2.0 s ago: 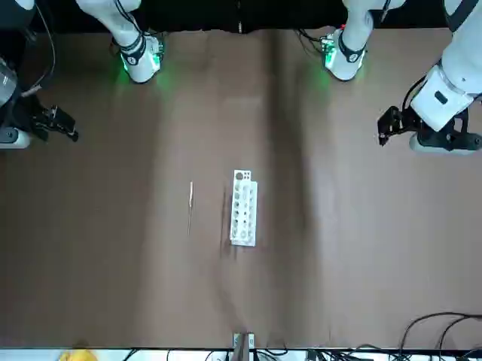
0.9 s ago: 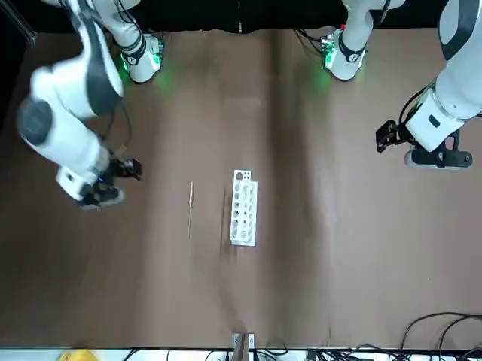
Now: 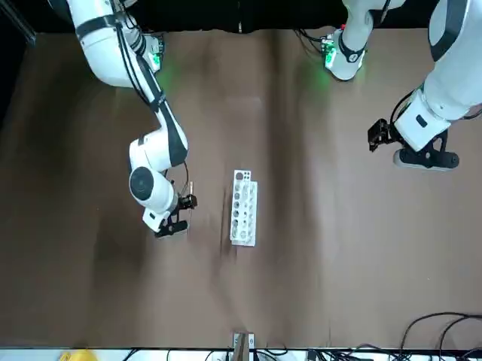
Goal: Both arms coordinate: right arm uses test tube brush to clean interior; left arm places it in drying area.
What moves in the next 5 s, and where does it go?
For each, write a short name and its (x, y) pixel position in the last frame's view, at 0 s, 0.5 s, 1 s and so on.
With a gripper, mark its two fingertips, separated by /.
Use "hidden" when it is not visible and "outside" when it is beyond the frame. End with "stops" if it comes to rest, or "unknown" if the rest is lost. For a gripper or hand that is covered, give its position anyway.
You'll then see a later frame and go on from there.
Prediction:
thin test tube brush: (191, 208) (191, 208) (191, 208) (190, 208) (190, 209) (189, 209) (188, 205) (192, 204) (207, 208) (220, 208) (229, 204)
left gripper: (197, 205)/(185, 205) (201, 210)/(185, 210) (203, 218)/(186, 218) (196, 220)/(188, 220) (195, 219)/(189, 219) (194, 217)/(190, 218) (194, 212)/(191, 213) (199, 209)/(196, 212) (216, 211)/(215, 214) (225, 208)/(225, 210) (232, 204)/(232, 206)
right gripper: (371, 150)/(374, 151) (368, 149)/(371, 150) (366, 148)/(369, 150) (363, 148)/(366, 150) (363, 148)/(366, 150) (363, 148)/(366, 150) (363, 148)/(366, 150) (363, 148)/(366, 150) (363, 148)/(366, 150) (355, 146)/(358, 148) (352, 147)/(355, 148)

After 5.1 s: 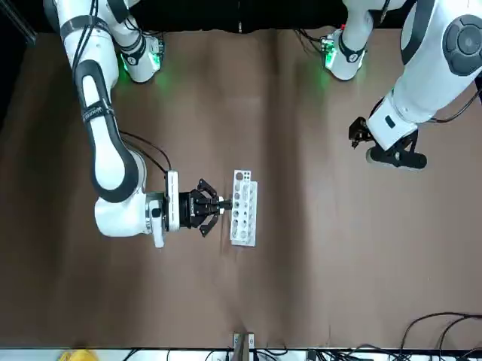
thin test tube brush: (230, 204) (234, 204) (234, 206) (235, 209) (235, 209) (234, 210) (235, 211) (236, 213) stops
left gripper: (233, 203)/(233, 206) (237, 202)/(237, 205) (237, 205)/(237, 208) (239, 207)/(239, 210) (238, 208)/(238, 211) (238, 209)/(238, 212) (239, 209)/(239, 212) (239, 211)/(239, 214) stops

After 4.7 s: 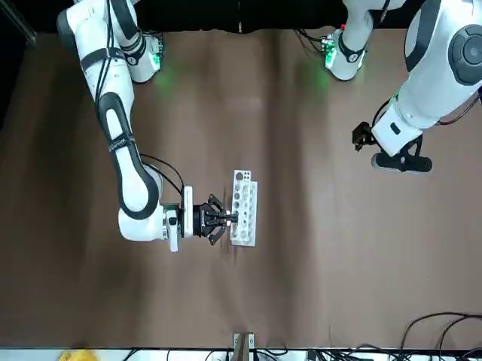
thin test tube brush: (235, 217) (235, 214) (235, 211) (234, 209) (228, 211) (221, 216) (198, 224) (185, 228) (179, 224) (175, 216) (181, 210)
left gripper: (238, 217)/(238, 220) (238, 213)/(238, 216) (239, 209)/(239, 212) (237, 208)/(237, 211) (231, 211)/(231, 214) (225, 217)/(225, 220) (201, 228)/(201, 231) (187, 235)/(187, 238) (185, 233)/(185, 236) (180, 229)/(180, 232) (184, 223)/(183, 226)
right gripper: (355, 150)/(359, 151) (351, 147)/(355, 150) (346, 144)/(352, 149) (318, 151)/(335, 177) (292, 177)/(294, 210) (276, 209)/(278, 244) (267, 218)/(270, 253) (251, 222)/(254, 256) (240, 218)/(242, 250) (231, 213)/(233, 243) (229, 217)/(230, 239)

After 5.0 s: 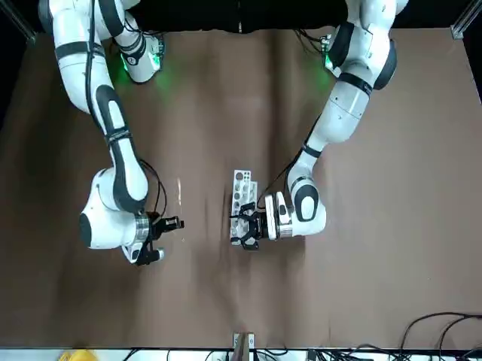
clear glass test tube: (235, 223) (235, 225) (235, 227) (234, 228) (234, 229) (234, 234) (234, 236) (237, 237) (240, 233) (241, 216) (246, 212)
left gripper: (184, 223)/(183, 226) (183, 227)/(182, 230) (183, 230)/(182, 233) (185, 227)/(184, 230) (185, 226)/(183, 230) (163, 216)/(160, 221) (130, 186)/(127, 190) (97, 153)/(94, 156) (76, 126)/(73, 128) (81, 120)/(78, 122) (80, 121)/(77, 123)
right gripper: (229, 217)/(230, 239) (229, 220)/(230, 237) (229, 223)/(230, 235) (230, 225)/(230, 234) (230, 226)/(230, 235) (228, 230)/(228, 240) (229, 229)/(229, 239) (231, 229)/(232, 238) (235, 228)/(236, 234) (237, 220)/(237, 227) (243, 219)/(243, 226)

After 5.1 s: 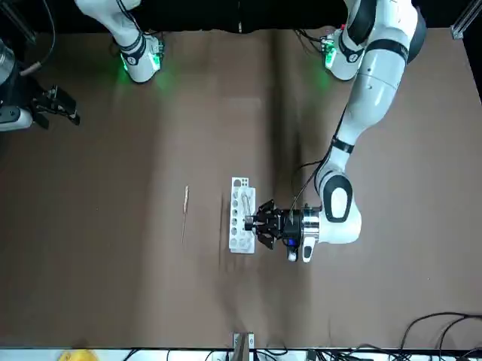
clear glass test tube: (248, 213) (251, 224) (258, 236) (258, 242) (256, 242) (253, 238) stops
right gripper: (245, 219)/(245, 227) (249, 225)/(248, 234) (254, 234)/(254, 244) (255, 238)/(255, 248) (252, 238)/(252, 247) (250, 233)/(248, 244) stops

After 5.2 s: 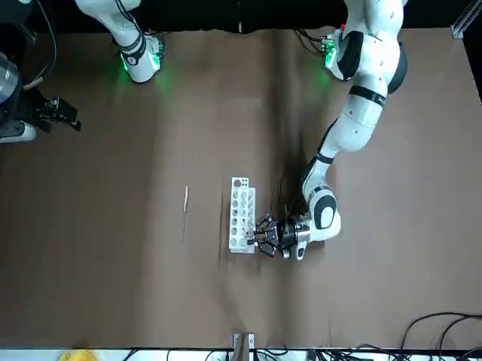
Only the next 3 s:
right gripper: (249, 232)/(247, 242) (249, 230)/(248, 245) (249, 223)/(252, 255) (263, 232)/(266, 263) (313, 232)/(310, 257) (362, 216)/(362, 232) (404, 203)/(407, 210)

